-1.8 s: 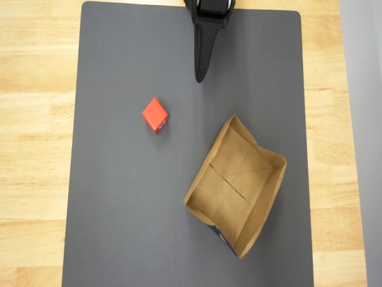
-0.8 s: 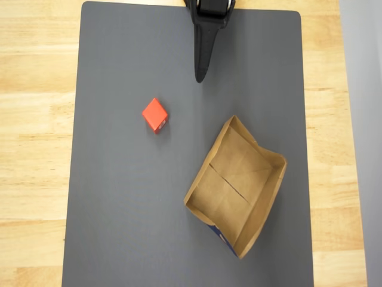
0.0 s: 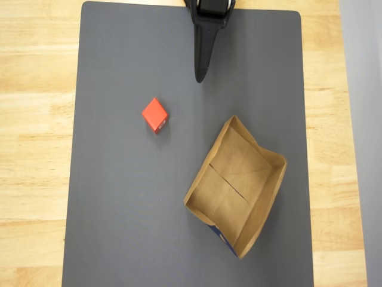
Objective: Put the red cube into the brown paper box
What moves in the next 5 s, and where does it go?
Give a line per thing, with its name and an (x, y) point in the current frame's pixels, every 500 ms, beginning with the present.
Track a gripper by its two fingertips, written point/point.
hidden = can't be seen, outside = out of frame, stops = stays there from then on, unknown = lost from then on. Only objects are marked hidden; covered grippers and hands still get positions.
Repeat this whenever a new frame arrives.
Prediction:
black robot gripper: (199, 82)/(200, 80) (199, 82)/(200, 80) (199, 82)/(200, 80) (198, 87)/(198, 85) (196, 92)/(197, 90) (178, 91)/(179, 88) (149, 85)/(151, 83) (145, 104)/(154, 91) (141, 124)/(157, 100) (143, 130)/(159, 105) (150, 126)/(160, 105)

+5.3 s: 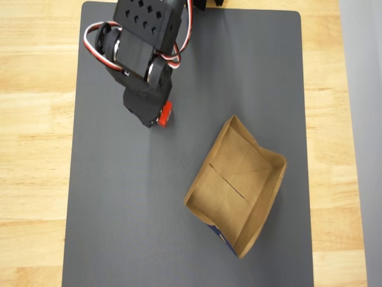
red cube: (160, 112) (157, 120) (190, 136) (243, 170) (232, 191) (209, 210) stops
black robot gripper: (154, 124)/(161, 106) (147, 133)/(155, 114) (179, 153)/(187, 136) (236, 191)/(238, 171) (237, 200)/(238, 169) (231, 186)/(233, 158) (206, 111)/(207, 101) (198, 82)/(198, 79) (203, 82)/(203, 80) stops

